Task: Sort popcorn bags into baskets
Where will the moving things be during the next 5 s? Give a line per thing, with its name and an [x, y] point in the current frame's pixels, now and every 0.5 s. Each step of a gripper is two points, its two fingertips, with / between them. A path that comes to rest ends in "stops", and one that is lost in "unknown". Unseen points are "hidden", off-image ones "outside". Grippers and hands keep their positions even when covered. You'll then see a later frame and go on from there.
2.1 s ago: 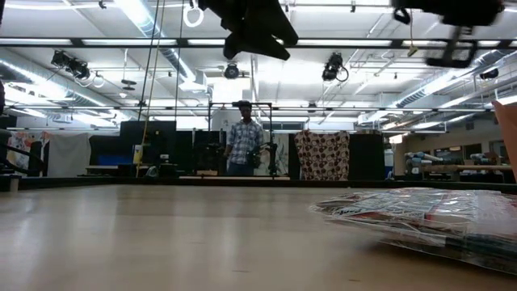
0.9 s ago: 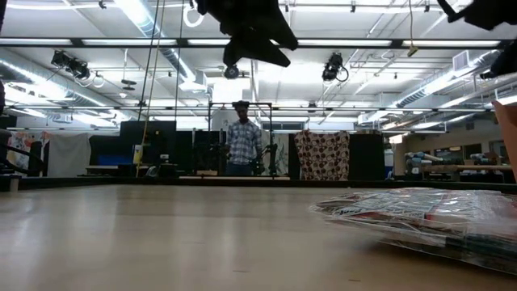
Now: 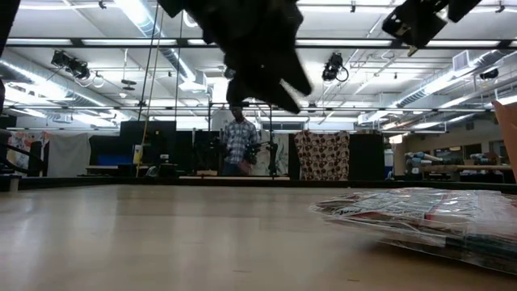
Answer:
red popcorn bag in clear wrap: [436, 225] [422, 223] [370, 216] [338, 205] [317, 196] [316, 196] [313, 196] [312, 195] [311, 194] [298, 195] [279, 195]
red popcorn bag in clear wrap: [448, 212] [436, 210] [390, 205] [362, 197] [344, 192] stops
robot's left gripper: [301, 109]/[313, 92] [214, 66]/[219, 56] [203, 33]/[208, 19] [214, 35]/[217, 11] [217, 115]/[227, 98] [222, 161]/[236, 145] [251, 171]/[267, 154] [250, 175]/[265, 159] [247, 176]/[262, 161] [247, 176]/[262, 161] [233, 182]/[247, 164]
robot's right gripper: [453, 22]/[420, 48] [426, 93]/[385, 105] [386, 205]/[356, 199] [316, 149]/[311, 149] [342, 133]/[328, 134] [360, 192]/[334, 183] [353, 195]/[334, 182] [363, 160]/[366, 165] [362, 180]/[373, 191] [325, 162]/[338, 180] [341, 172]/[349, 187]

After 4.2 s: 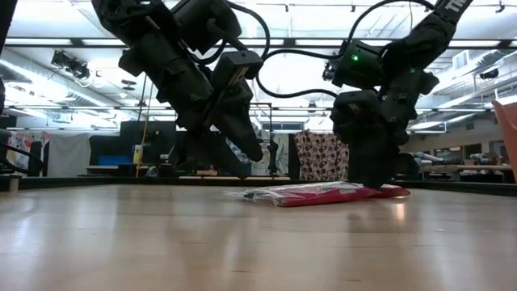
red popcorn bag in clear wrap: [310, 194] [292, 195] [273, 196] [258, 196] [257, 193] [258, 184] [395, 102] [505, 36] hidden hidden hidden
robot's left gripper: [247, 177]/[261, 161] [247, 176]/[262, 161] [213, 195]/[225, 182] [202, 200]/[213, 192] [205, 199]/[217, 191] [203, 189]/[213, 177] [217, 108]/[224, 90] [222, 112]/[229, 97] [223, 112]/[230, 98] [228, 108]/[235, 94] [233, 105]/[241, 91]
robot's right gripper: [351, 178]/[366, 193] [329, 168]/[337, 180] [344, 171]/[353, 188] [324, 171]/[334, 186] [286, 175]/[298, 194] [280, 169]/[283, 178] [347, 67]/[344, 74] outside outside outside [394, 93]/[392, 100]

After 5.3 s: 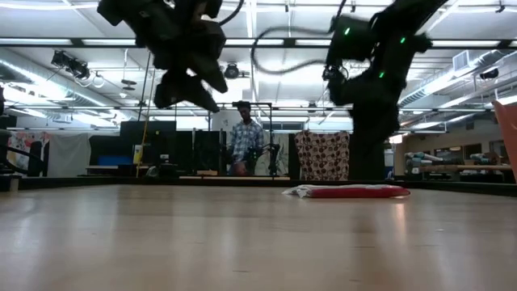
red popcorn bag in clear wrap: [348, 192] [308, 193] [267, 195] [246, 196] [254, 196] [262, 196] [262, 196] [262, 194] [260, 186] [296, 131] [412, 16]
robot's left gripper: [220, 110]/[229, 93] [154, 99]/[160, 89] [154, 118]/[155, 107] [165, 149]/[162, 142] [202, 161]/[204, 153] [206, 199]/[212, 195] [212, 198]/[221, 190] [212, 198]/[221, 189] [209, 192]/[218, 179] [207, 116]/[211, 97] [219, 113]/[224, 99]
robot's right gripper: [355, 155]/[361, 158] [305, 183]/[310, 189] [276, 126]/[275, 135] [338, 141]/[334, 146] [314, 116]/[310, 120] [323, 154]/[308, 152] [320, 202]/[301, 183] [306, 194]/[293, 171] [299, 188]/[296, 183] [326, 127]/[326, 127] outside

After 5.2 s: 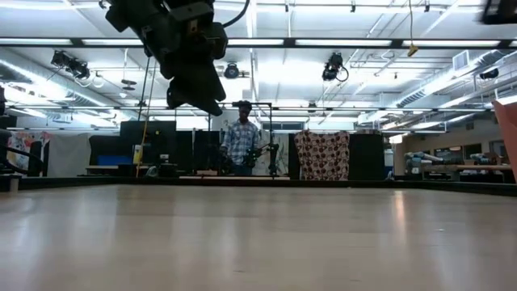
robot's left gripper: [221, 114]/[225, 101] [231, 107]/[235, 93] [232, 106]/[236, 92] [232, 105]/[236, 92] [231, 104]/[233, 91] [224, 108]/[226, 93] [230, 36]/[230, 11] [203, 5]/outside [166, 6]/outside [139, 36]/[139, 16] [137, 66]/[137, 46]
robot's right gripper: outside outside outside outside outside [464, 6]/[448, 33] outside outside outside [387, 21]/[385, 35] [394, 37]/[391, 51]

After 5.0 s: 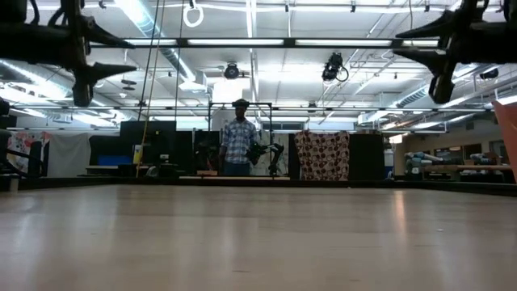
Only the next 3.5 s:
robot's left gripper: [137, 66]/[137, 46] [142, 82]/[143, 63] [142, 81]/[143, 77] stops
robot's right gripper: [394, 37]/[391, 51] [394, 51]/[392, 62] [396, 93]/[393, 94] [394, 87]/[391, 85] stops

